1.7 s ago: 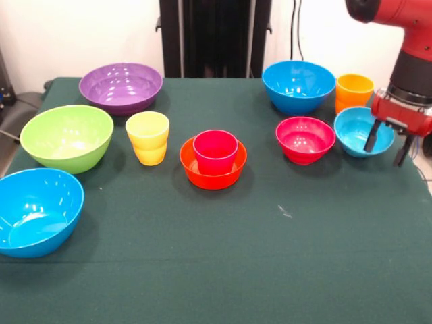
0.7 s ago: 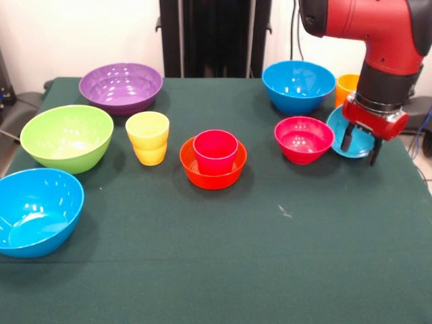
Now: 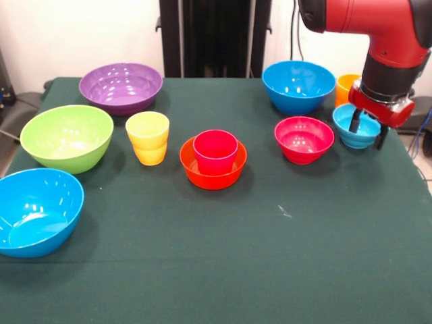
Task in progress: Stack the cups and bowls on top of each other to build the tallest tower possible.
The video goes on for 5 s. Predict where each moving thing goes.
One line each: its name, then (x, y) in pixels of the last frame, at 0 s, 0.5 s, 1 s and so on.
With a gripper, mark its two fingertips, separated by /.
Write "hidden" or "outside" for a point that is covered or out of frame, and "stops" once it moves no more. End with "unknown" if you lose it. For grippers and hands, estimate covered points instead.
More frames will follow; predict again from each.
small light blue bowl: (359, 126) (360, 126) (359, 123) (356, 120) (358, 120) (357, 105) (347, 77) (303, 64) (231, 63) (204, 72) (212, 82)
gripper: (374, 148)/(357, 137) (378, 143)/(361, 132) (389, 139)/(371, 128) (379, 130)/(379, 130) (382, 128)/(381, 128) (384, 108)/(384, 108) (379, 82)/(379, 82) (343, 66)/(343, 66) (259, 67)/(259, 67) (224, 76)/(224, 76) (238, 85)/(238, 85)

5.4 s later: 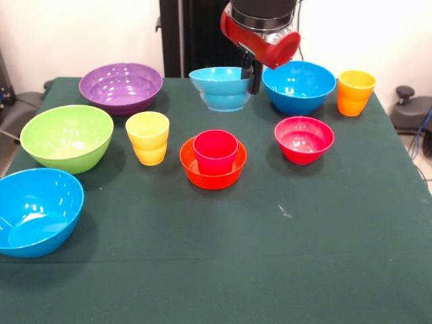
small light blue bowl: (222, 88) (220, 93) (213, 99) (215, 111) (221, 122) (224, 118) (216, 112) (211, 111) (209, 113) (210, 117) (212, 120)
gripper: (250, 90)/(250, 90) (249, 96)/(249, 96) (240, 100)/(240, 100) (244, 113)/(244, 113) (251, 125)/(251, 125) (257, 122)/(257, 122) (245, 116)/(245, 116) (241, 116)/(241, 116) (237, 117)/(237, 117) (240, 121)/(240, 121) (243, 124)/(243, 124)

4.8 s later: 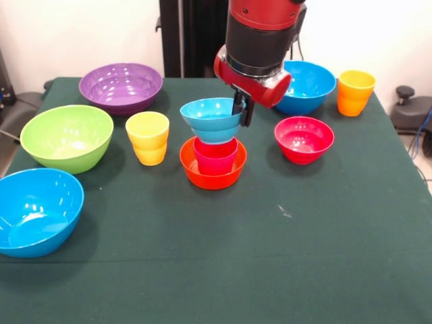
small light blue bowl: (213, 119) (211, 121) (205, 119) (207, 116) (212, 115) (220, 119) (228, 121) (228, 121) (228, 122) (227, 123) (224, 129)
gripper: (242, 123)/(242, 123) (240, 124)/(240, 124) (234, 123)/(234, 123) (234, 121)/(234, 121) (237, 123)/(237, 123) (246, 129)/(246, 129) (254, 130)/(254, 130) (254, 129)/(254, 129) (254, 129)/(254, 129) (254, 128)/(254, 128) (254, 134)/(254, 134)

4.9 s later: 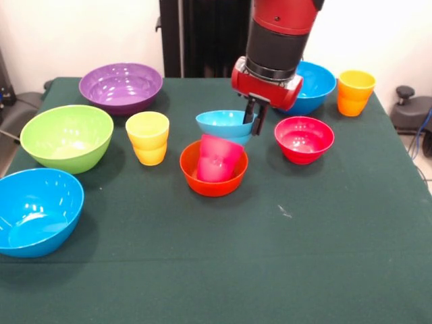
small light blue bowl: (226, 128) (215, 131) (207, 132) (203, 132) (198, 132) (190, 133) (189, 138) (200, 140) (203, 111) (202, 109) (214, 128)
pink cup: (219, 159) (212, 162) (207, 164) (206, 164) (203, 165) (206, 166) (218, 168) stops
gripper: (254, 133)/(254, 133) (247, 135)/(247, 135) (237, 133)/(237, 133) (233, 132)/(233, 132) (229, 132)/(229, 132) (221, 131)/(221, 131) (219, 134)/(219, 134) (231, 138)/(231, 138) (233, 116)/(233, 116) (233, 113)/(233, 113) (247, 128)/(247, 128)

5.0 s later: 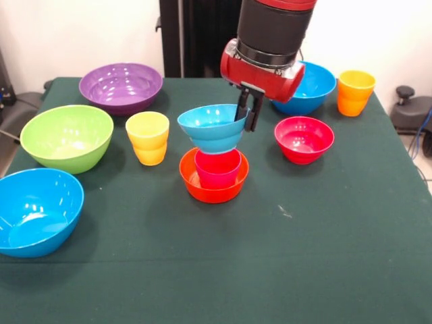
small light blue bowl: (214, 128) (217, 122) (220, 115) (230, 122) (239, 124) (233, 120) (225, 117) (226, 124) (230, 128) stops
gripper: (247, 128)/(247, 128) (249, 123)/(249, 123) (251, 116)/(251, 116) (263, 124)/(263, 124) (270, 125)/(270, 125) (265, 121)/(265, 121) (259, 120)/(259, 120) (259, 131)/(259, 131) (260, 132)/(260, 132) (266, 133)/(266, 133) (266, 133)/(266, 133)

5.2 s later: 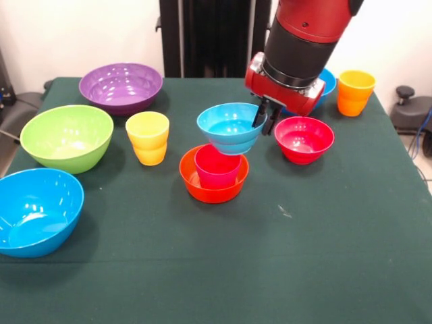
small light blue bowl: (232, 128) (220, 128) (213, 130) (214, 136) (218, 140) (218, 140) (218, 141) (221, 144) stops
gripper: (264, 133)/(264, 133) (252, 133)/(252, 133) (244, 135)/(244, 135) (245, 140)/(245, 140) (249, 148)/(249, 148) (250, 148)/(250, 148) (250, 148)/(249, 147) (261, 154)/(238, 143) (261, 154)/(239, 142) (264, 150)/(241, 138) (277, 138)/(251, 127)

